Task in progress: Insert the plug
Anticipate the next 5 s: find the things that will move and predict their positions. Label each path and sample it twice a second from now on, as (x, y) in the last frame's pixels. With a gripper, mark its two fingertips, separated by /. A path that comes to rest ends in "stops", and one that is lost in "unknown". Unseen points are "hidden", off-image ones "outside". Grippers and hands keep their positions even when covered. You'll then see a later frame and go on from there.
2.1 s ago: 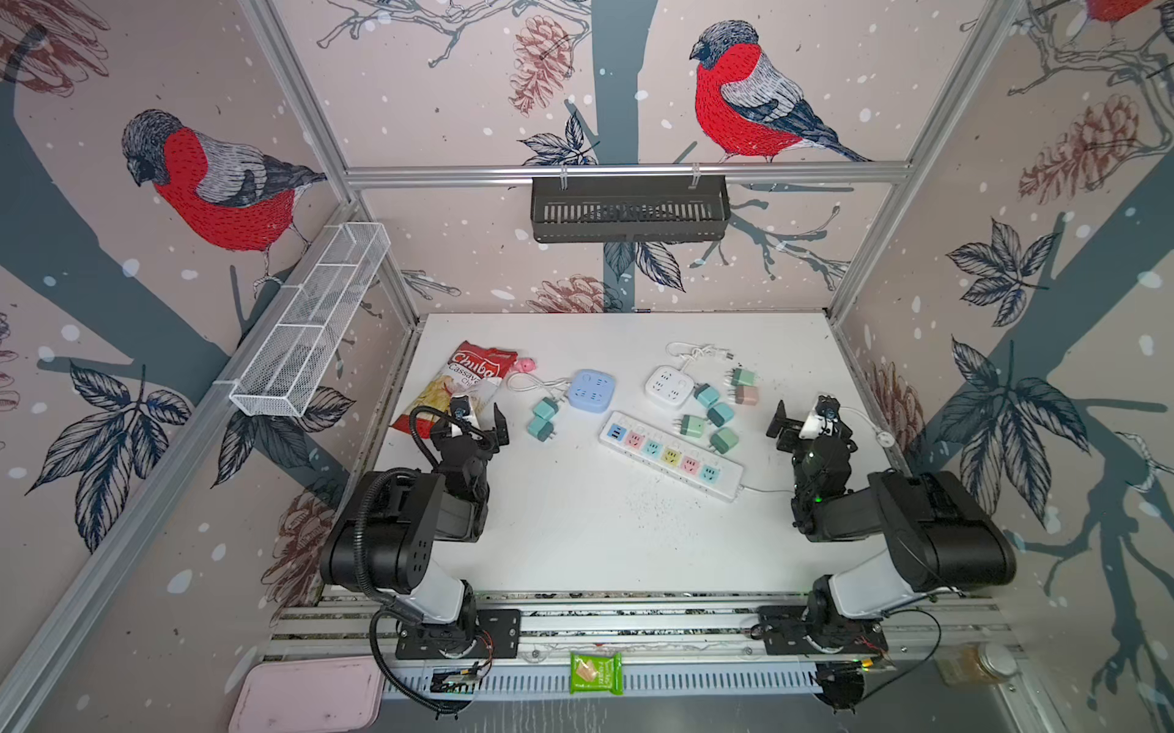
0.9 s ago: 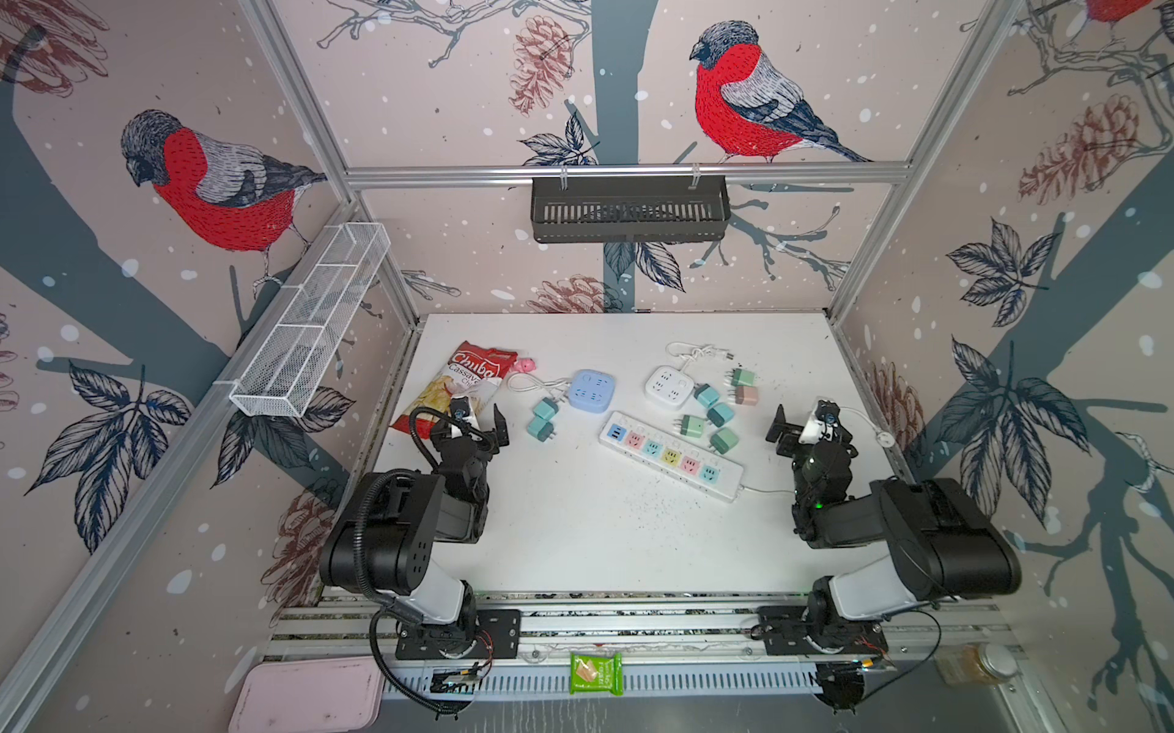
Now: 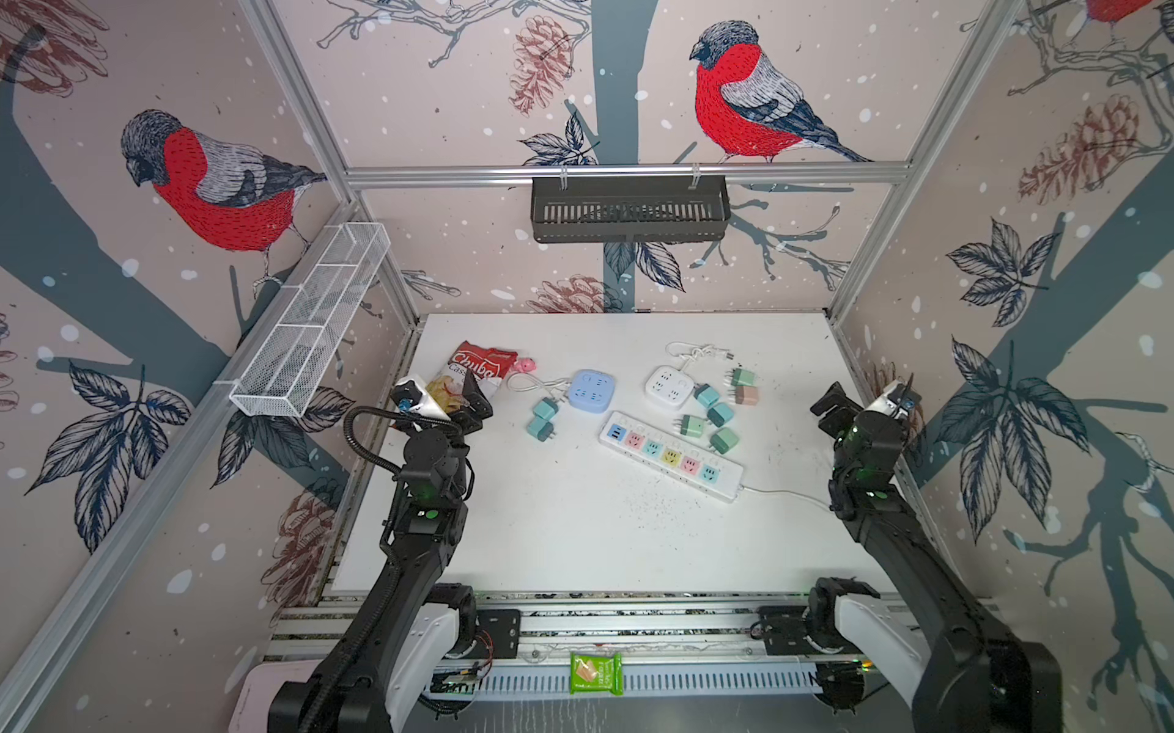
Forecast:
robot's left gripper: (422, 390)/(469, 372) (396, 436)/(439, 402) (438, 459)/(478, 436) (461, 454)/(497, 437) (469, 451)/(504, 436) (469, 450)/(505, 435) (469, 449)/(505, 435) (469, 449)/(505, 435) (469, 449)/(506, 435) (556, 415)/(594, 418) (635, 392)/(654, 395)
robot's right gripper: (835, 384)/(878, 414) (786, 387)/(818, 409) (772, 407)/(805, 427) (760, 390)/(792, 412) (739, 387)/(774, 406) (736, 384)/(773, 402) (747, 403)/(787, 421) (749, 402)/(779, 418) (745, 402)/(774, 417) (745, 407)/(779, 423) (749, 407)/(781, 423)

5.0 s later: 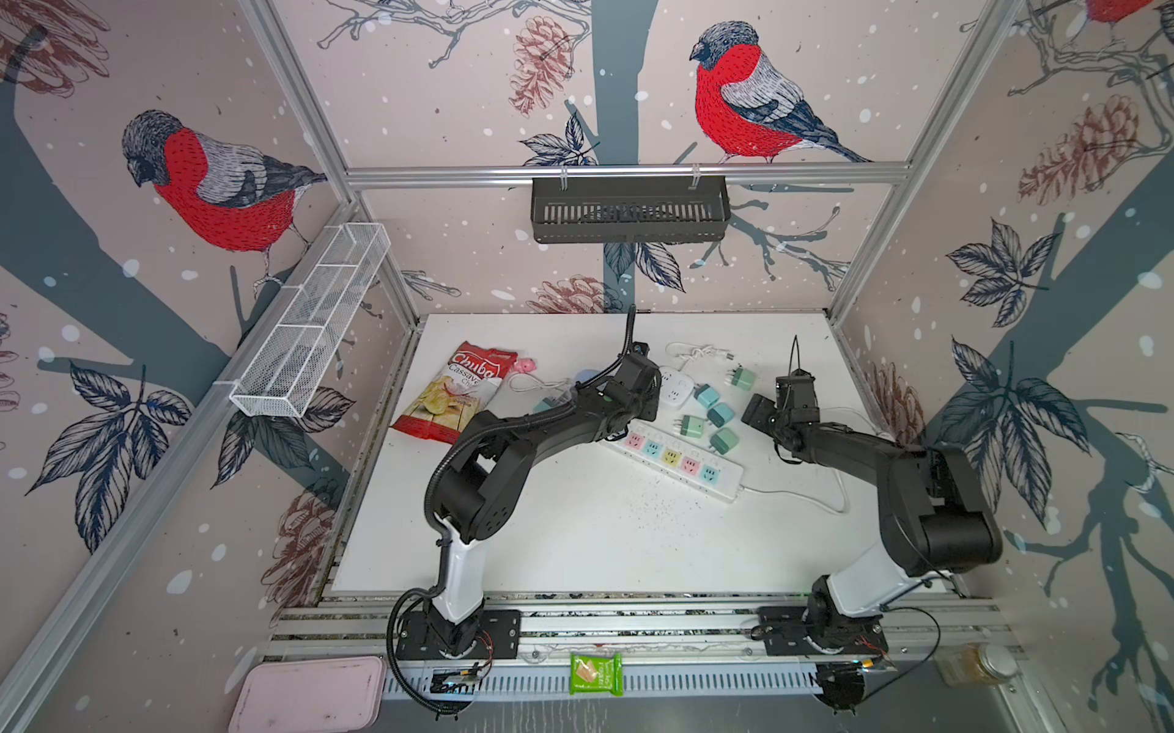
white power strip with colored sockets: (671, 454) (671, 454) (673, 465) (675, 470) (661, 478) (622, 498) stops
robot's left gripper: (635, 392)/(654, 395) (633, 408)/(647, 412) (628, 429)/(641, 434) (627, 436)/(642, 441) (624, 436)/(639, 442) (604, 448)/(621, 454) (580, 441)/(603, 446) (572, 440)/(598, 444) (573, 438)/(599, 442) (569, 438)/(596, 442) (554, 438)/(582, 442)
robot's right gripper: (749, 407)/(781, 423) (757, 406)/(792, 424) (755, 405)/(792, 423) (748, 427)/(769, 438) (728, 447)/(741, 453) (685, 470)/(706, 481) (828, 409)/(858, 444) (837, 412)/(860, 445) (832, 403)/(839, 411) (806, 392)/(808, 394) (789, 431)/(794, 435)

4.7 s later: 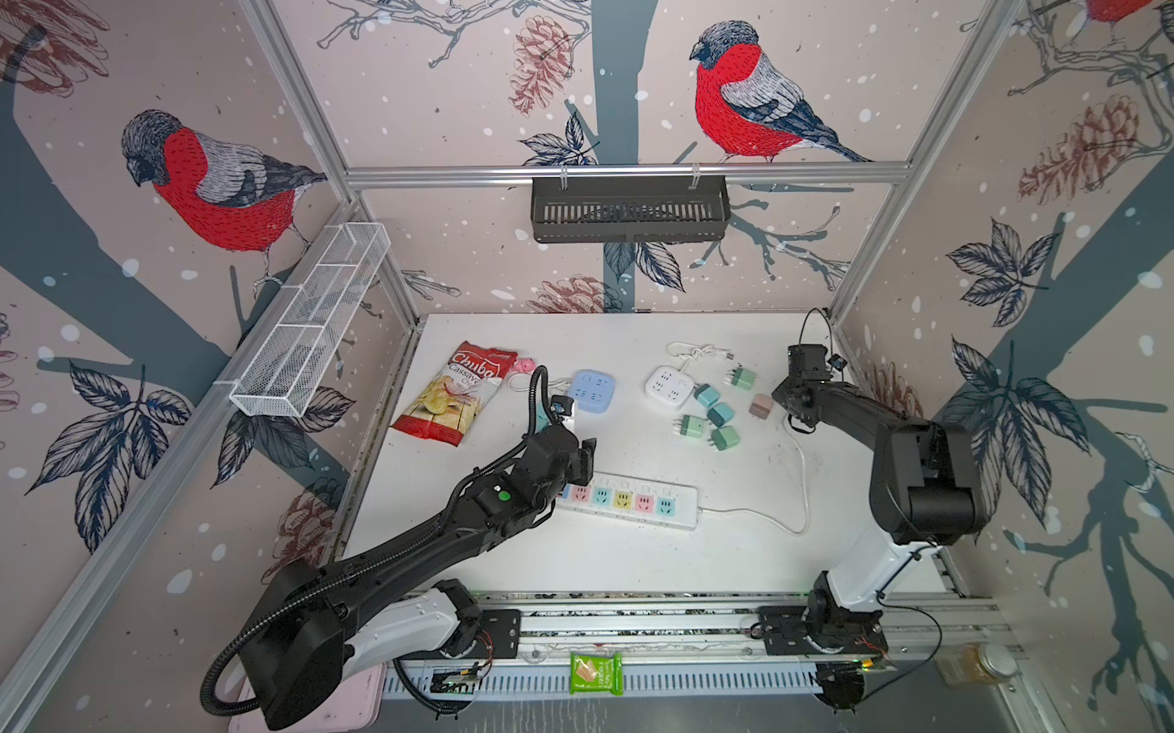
pink cube plug: (761, 405) (761, 405) (761, 405) hidden hidden hidden hidden hidden (705, 443) (689, 485) (689, 476)
robot's left gripper: (568, 437)/(595, 442) (532, 441)/(566, 443) (498, 454)/(538, 450) (500, 454)/(540, 450) (501, 454)/(541, 450) (501, 454)/(541, 451) (502, 454)/(542, 451) (503, 453)/(545, 450) (502, 453)/(544, 449) (504, 452)/(545, 448) (590, 446)/(618, 456)
robot's right gripper: (796, 400)/(799, 402) (783, 433)/(800, 445) (761, 405)/(793, 424) (748, 399)/(779, 414) (753, 400)/(774, 410) (752, 403)/(771, 411) (749, 402)/(767, 409) (710, 401)/(729, 403) (702, 434)/(718, 425) (675, 492)/(686, 469) (678, 483)/(691, 462)

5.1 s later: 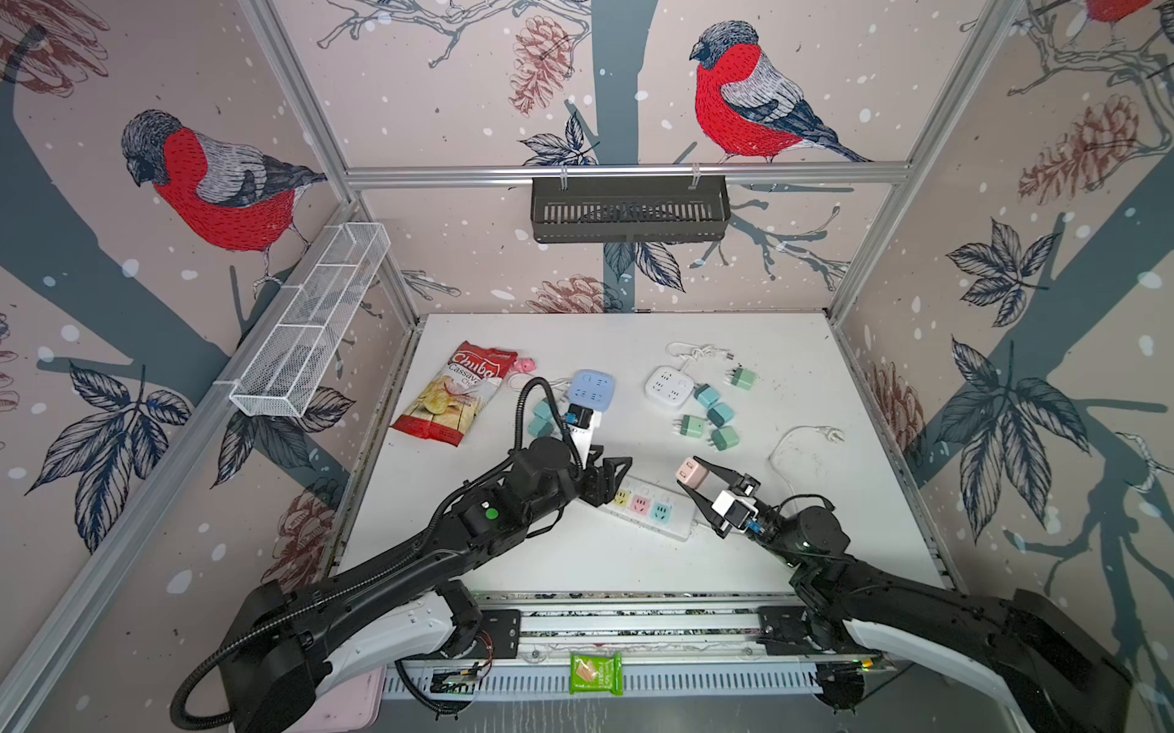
pink cube plug: (690, 473) (681, 471) (681, 471) (681, 471) (679, 468) (672, 455) (668, 447) hidden hidden hidden hidden
robot's left gripper: (604, 449)/(631, 461) (637, 456)/(663, 475) (651, 457)/(677, 476) (665, 458)/(687, 474) (673, 462)/(691, 475) (678, 464)/(689, 473) (650, 428)/(663, 438) (651, 431)/(659, 448) (641, 426)/(640, 442) (668, 474)/(663, 489) (675, 465)/(675, 480)
robot's right gripper: (679, 480)/(693, 459) (670, 477)/(684, 457) (669, 478)/(682, 459) (669, 478)/(683, 458) (669, 478)/(683, 458) (669, 478)/(685, 456) (672, 471)/(711, 431) (740, 417)/(788, 409) (757, 412)/(801, 414) (758, 417)/(800, 423) (757, 418)/(798, 425)

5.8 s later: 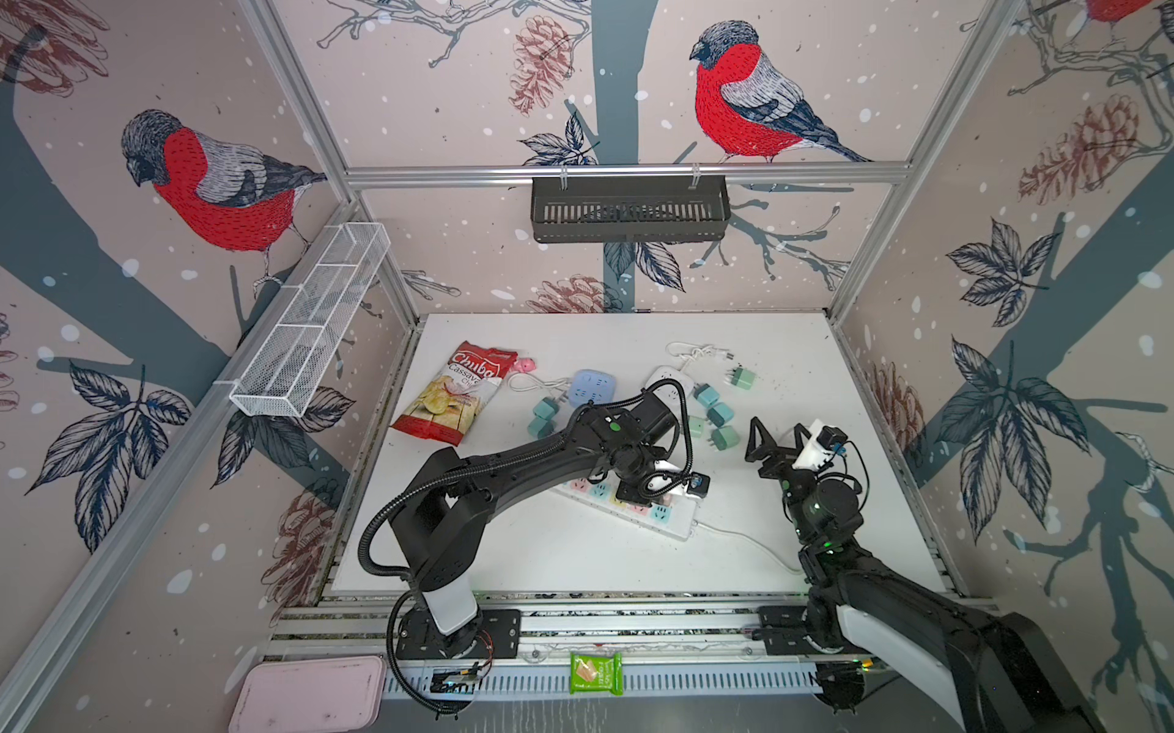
robot's left gripper: (665, 489)/(661, 503) (668, 493)/(664, 506) (665, 499)/(661, 512) (667, 499)/(663, 512) (666, 497)/(662, 510) (677, 477)/(677, 489) (689, 492)/(689, 506) (686, 491)/(688, 505) (686, 446)/(696, 498) (620, 366)/(663, 407) (560, 336)/(613, 355)
robot's right gripper: (755, 419)/(796, 426) (753, 420)/(795, 426) (753, 420)/(794, 426) (753, 420)/(794, 426) (752, 421)/(793, 427) (752, 421)/(793, 427) (758, 421)/(799, 430) (773, 412)/(811, 434) (771, 416)/(808, 439) (767, 417)/(804, 439) (728, 379)/(763, 393)

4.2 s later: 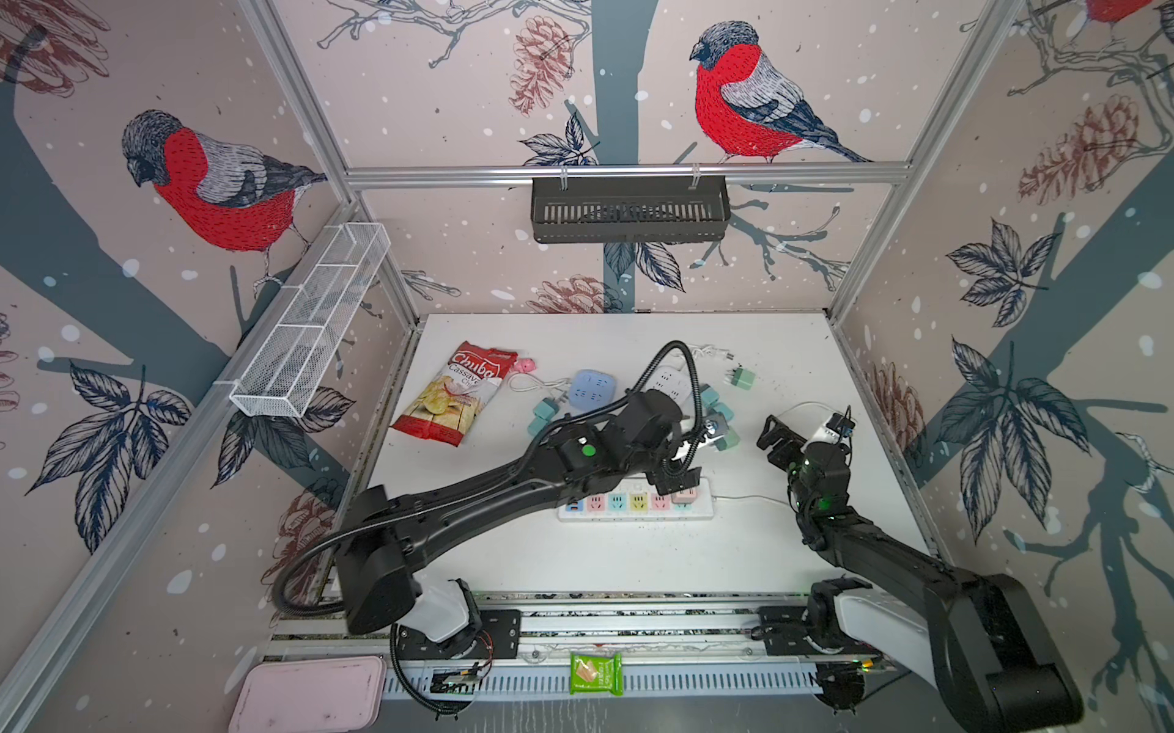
robot's left gripper: (677, 412)/(697, 466) (562, 334)/(616, 357) (550, 328)/(604, 339) (533, 317)/(584, 317) (539, 318)/(590, 319) (542, 319)/(592, 321) (545, 320)/(595, 322) (549, 319)/(598, 322) stops
robot's right gripper: (771, 417)/(807, 440) (768, 411)/(802, 432) (722, 404)/(758, 417) (716, 423)/(750, 436) (712, 432)/(745, 444) (713, 428)/(748, 441) (728, 446)/(763, 460) (724, 428)/(756, 442) (712, 422)/(744, 434) (707, 432)/(739, 442) (718, 443)/(752, 455)

